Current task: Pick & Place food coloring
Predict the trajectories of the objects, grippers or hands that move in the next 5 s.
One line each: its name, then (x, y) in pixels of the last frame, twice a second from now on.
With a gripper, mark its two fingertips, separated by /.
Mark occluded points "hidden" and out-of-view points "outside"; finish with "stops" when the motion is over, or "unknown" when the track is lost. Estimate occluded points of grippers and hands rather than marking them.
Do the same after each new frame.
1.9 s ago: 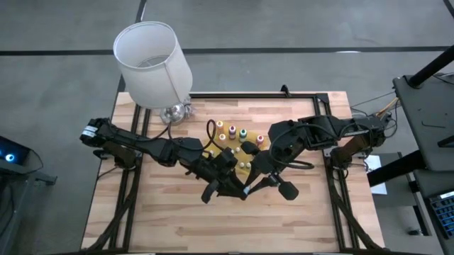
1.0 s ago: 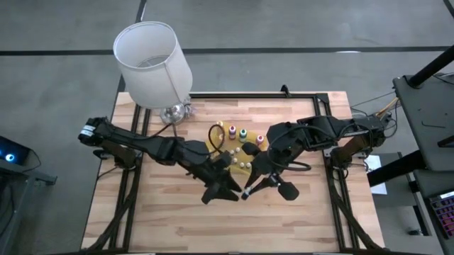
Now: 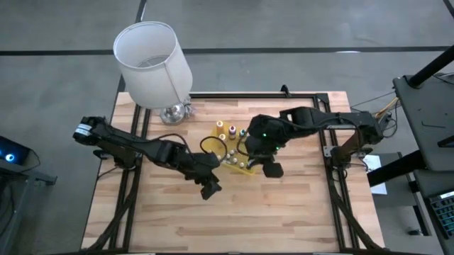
small blue food coloring bottle with white cap: (250, 164) (249, 147) (250, 147) (247, 148) (245, 149) (244, 151) (244, 152) (244, 152) hidden hidden hidden
robot's left gripper: (219, 182)/(222, 189) (211, 166)/(213, 171) (207, 158)/(208, 163) (207, 157)/(208, 163) (207, 156)/(209, 162) (207, 156)/(209, 162) (207, 156)/(209, 162) (207, 156)/(209, 162) (207, 156)/(209, 162) (206, 163)/(207, 165) (205, 170)/(205, 170)
robot's right gripper: (250, 166)/(249, 163) (248, 149)/(247, 146) (249, 148)/(249, 146) (246, 149)/(246, 147) (243, 152)/(243, 150) (243, 152)/(244, 150) (243, 153)/(244, 149) (242, 152)/(244, 147) (230, 154)/(231, 149) (227, 183)/(227, 183) (223, 191)/(223, 191)

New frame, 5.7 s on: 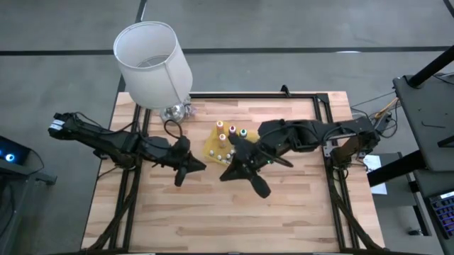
robot's left gripper: (206, 168)/(206, 168) (205, 163)/(205, 163) (196, 162)/(196, 162) (193, 143)/(193, 143) (189, 148)/(189, 148) (186, 150)/(186, 150) (186, 150)/(186, 150) (186, 151)/(186, 151) (183, 152)/(183, 152) stops
robot's right gripper: (222, 181)/(222, 181) (245, 161)/(245, 161) (253, 149)/(253, 149) (255, 146)/(255, 146) (262, 151)/(262, 151) (277, 148)/(277, 148) (283, 149)/(283, 149) (284, 148)/(284, 148) (284, 148)/(284, 148) (283, 149)/(283, 149) (283, 144)/(283, 144)

